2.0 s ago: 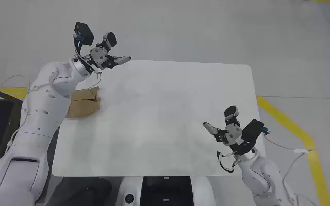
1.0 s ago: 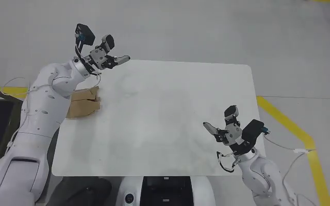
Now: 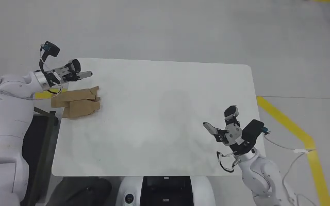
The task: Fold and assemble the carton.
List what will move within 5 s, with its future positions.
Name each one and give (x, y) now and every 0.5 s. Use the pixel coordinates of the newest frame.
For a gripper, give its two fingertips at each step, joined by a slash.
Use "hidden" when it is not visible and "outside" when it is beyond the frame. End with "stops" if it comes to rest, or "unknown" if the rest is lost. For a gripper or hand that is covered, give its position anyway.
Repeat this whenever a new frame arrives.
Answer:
brown cardboard carton: (78, 102) (78, 102) (78, 102) (78, 102) (78, 102) (78, 102) (78, 102) (80, 96) (93, 86) (109, 78) (131, 83)
robot's left gripper: (79, 64)/(92, 75) (75, 67)/(88, 77) (75, 69)/(87, 78) (48, 79)/(61, 79) (35, 94)/(52, 87) (41, 100)/(57, 93) (55, 100)/(61, 97) (57, 89)/(57, 89) (61, 67)/(61, 67) (86, 60)/(86, 60) (120, 63)/(120, 63)

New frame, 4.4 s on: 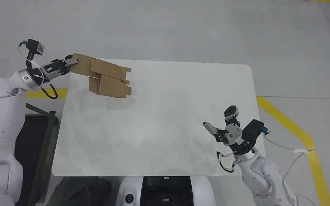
brown cardboard carton: (105, 77) (127, 82) (149, 87) (158, 90) stops
robot's left gripper: (79, 60)/(79, 60) (114, 62)/(114, 62) (133, 64)/(133, 63) (138, 65)/(138, 65) stops
robot's right gripper: (203, 125)/(227, 106) (203, 125)/(227, 106) (203, 125)/(227, 106) (203, 125)/(227, 106) (203, 125)/(227, 106) (199, 126)/(222, 106) (191, 131)/(197, 110) (193, 119)/(185, 113) (192, 118)/(181, 116) (199, 111)/(180, 114) (203, 115)/(180, 114)

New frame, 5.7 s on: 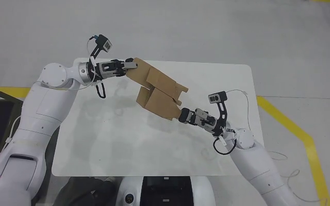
brown cardboard carton: (158, 90) (158, 90) (158, 90) (158, 90) (158, 90) (158, 91) (159, 93) (164, 99) (164, 103) stops
robot's left gripper: (138, 65)/(138, 65) (138, 65)/(138, 65) (138, 65)/(138, 65) (138, 65)/(138, 65) (138, 65)/(138, 65) (138, 65)/(138, 65) (138, 67)/(137, 63) (135, 70)/(131, 61) (135, 70)/(131, 61) (135, 70)/(131, 61) (137, 75)/(132, 65)
robot's right gripper: (198, 111)/(178, 113) (202, 117)/(179, 114) (203, 118)/(178, 115) (190, 111)/(173, 113) (175, 107)/(168, 109) (170, 107)/(169, 107) (169, 109)/(169, 109) (175, 109)/(175, 109) (172, 116)/(172, 116) (173, 111)/(173, 111) (174, 110)/(174, 110)

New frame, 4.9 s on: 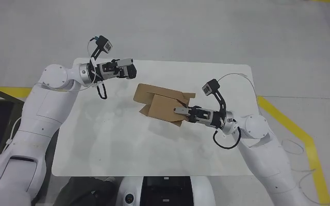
brown cardboard carton: (163, 104) (158, 105) (157, 105) (155, 105) (154, 104) (155, 101) (154, 93) (160, 89) (170, 93) (178, 95) (176, 99)
robot's left gripper: (136, 71)/(131, 61) (142, 91)/(136, 79) (144, 99)/(136, 86) (143, 97)/(133, 84) (145, 102)/(136, 90) (149, 105)/(138, 93) (153, 87)/(145, 73) (158, 83)/(157, 72) (157, 82)/(154, 66) (157, 80)/(153, 64) (153, 90)/(150, 77)
robot's right gripper: (174, 110)/(174, 110) (170, 109)/(170, 109) (169, 108)/(168, 108) (166, 111)/(166, 111) (166, 106)/(166, 106) (165, 104)/(165, 104) (166, 102)/(165, 102) (169, 97)/(169, 98) (178, 99)/(178, 99) (186, 98)/(186, 98) (186, 102)/(186, 103)

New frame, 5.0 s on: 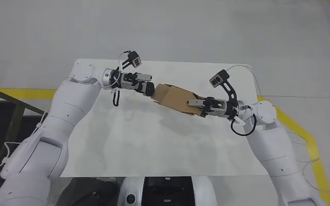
brown cardboard carton: (176, 99) (176, 101) (176, 102) (170, 105) (166, 106) (163, 106) (161, 106) (160, 105) (158, 105) stops
robot's left gripper: (153, 90)/(150, 77) (148, 90)/(142, 76) (145, 91)/(138, 76) (149, 99)/(140, 78) (153, 103)/(144, 82) (155, 106)/(142, 83) (156, 105)/(148, 91) (157, 106)/(155, 100) (159, 107)/(157, 102) (158, 104)/(158, 104) (156, 104)/(156, 104)
robot's right gripper: (186, 102)/(186, 103) (188, 105)/(188, 105) (188, 105)/(188, 105) (180, 111)/(180, 111) (176, 107)/(176, 107) (172, 109)/(172, 109) (172, 107)/(172, 107) (173, 104)/(172, 105) (172, 105)/(172, 105) (176, 102)/(172, 104) (190, 97)/(172, 109)

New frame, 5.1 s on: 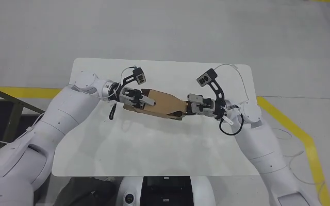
robot's left gripper: (156, 104)/(156, 104) (158, 106)/(158, 106) (161, 108)/(161, 107) (160, 106)/(160, 106) (157, 104)/(157, 103) (157, 105)/(157, 105) (157, 104)/(156, 104) (158, 105)/(158, 105) (159, 111)/(159, 111) (160, 117)/(160, 117) (155, 106)/(155, 106)
robot's right gripper: (190, 97)/(172, 108) (190, 95)/(171, 107) (181, 94)/(165, 106) (193, 92)/(172, 102) (206, 90)/(183, 100) (199, 97)/(176, 108) (196, 100)/(174, 110) (190, 99)/(171, 109) (197, 91)/(178, 102) (193, 91)/(175, 102) (199, 96)/(176, 106)

